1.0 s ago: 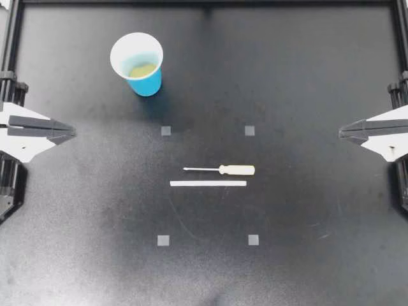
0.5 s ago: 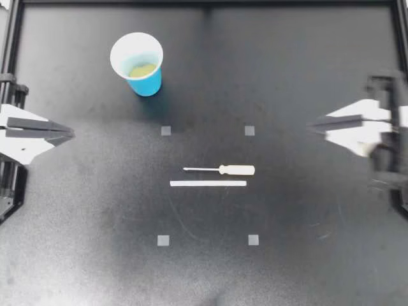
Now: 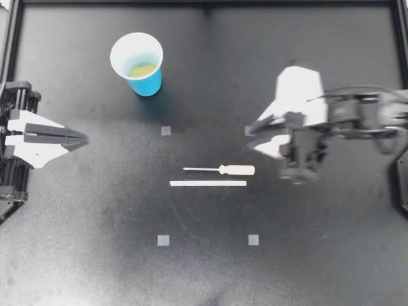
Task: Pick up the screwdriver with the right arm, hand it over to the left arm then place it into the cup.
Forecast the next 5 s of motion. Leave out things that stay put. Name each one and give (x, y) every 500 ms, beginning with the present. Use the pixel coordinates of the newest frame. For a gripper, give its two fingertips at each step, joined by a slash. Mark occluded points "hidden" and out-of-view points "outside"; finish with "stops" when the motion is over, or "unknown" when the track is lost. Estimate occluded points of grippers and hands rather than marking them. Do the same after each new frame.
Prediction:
yellow-handled screwdriver: (222, 170) (222, 170) (222, 170) (222, 170) (222, 168) (216, 156) (205, 143) (181, 136) (176, 135) (168, 132) (148, 92)
robot's left gripper: (80, 140)/(80, 143) (81, 142)/(81, 144) (82, 143)/(81, 146) (81, 143)/(81, 146) (82, 143)/(82, 146) (108, 132)/(107, 169) (147, 114)/(149, 163) (167, 112)/(169, 158) (168, 133)/(168, 135) (165, 135)/(165, 137) (132, 66)/(133, 67)
robot's right gripper: (251, 149)/(254, 124) (229, 171)/(232, 140) (227, 179)/(230, 149) (227, 177)/(229, 155) (227, 169)/(228, 163) (228, 159)/(229, 153) (213, 145)/(214, 138) (188, 142)/(188, 135) (186, 143)/(187, 136) (184, 161)/(189, 114) (229, 148)/(231, 97)

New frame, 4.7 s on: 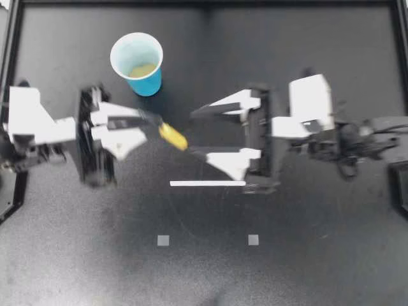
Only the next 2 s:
yellow-handled screwdriver: (163, 129) (137, 67) (127, 49) (126, 60) (126, 71)
robot's left gripper: (154, 124)/(154, 126) (121, 40)/(122, 41) (120, 36)/(125, 43) (112, 23)/(132, 49) (134, 85)/(141, 121)
robot's right gripper: (197, 156)/(201, 108) (238, 147)/(239, 96) (239, 147)/(240, 96) stops

